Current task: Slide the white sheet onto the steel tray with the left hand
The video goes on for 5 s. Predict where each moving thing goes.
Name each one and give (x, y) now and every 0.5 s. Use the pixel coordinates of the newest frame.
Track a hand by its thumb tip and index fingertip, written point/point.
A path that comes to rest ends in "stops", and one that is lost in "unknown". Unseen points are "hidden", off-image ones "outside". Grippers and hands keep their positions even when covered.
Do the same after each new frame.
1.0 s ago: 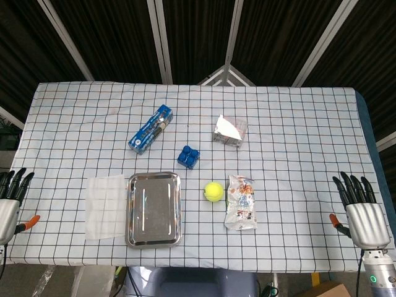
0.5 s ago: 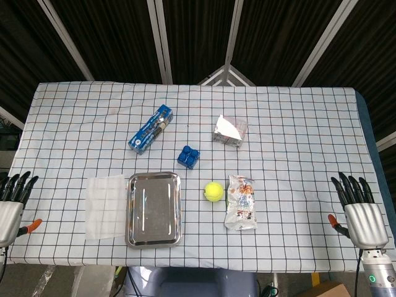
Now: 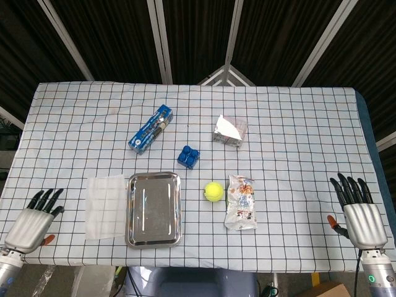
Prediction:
white translucent sheet: (106, 207) (106, 207) (106, 207) (99, 200) (122, 200) (148, 201) (150, 203) (151, 207) stops
left robot hand: (54, 236)/(62, 210) (81, 243)/(94, 221) (89, 235)/(99, 221) (88, 219)/(94, 208) (105, 206)/(110, 194) (131, 212)/(137, 200) (141, 224)/(147, 213) (145, 232)/(152, 221) (145, 237)/(151, 227) (146, 239)/(151, 223) (141, 238)/(153, 221)

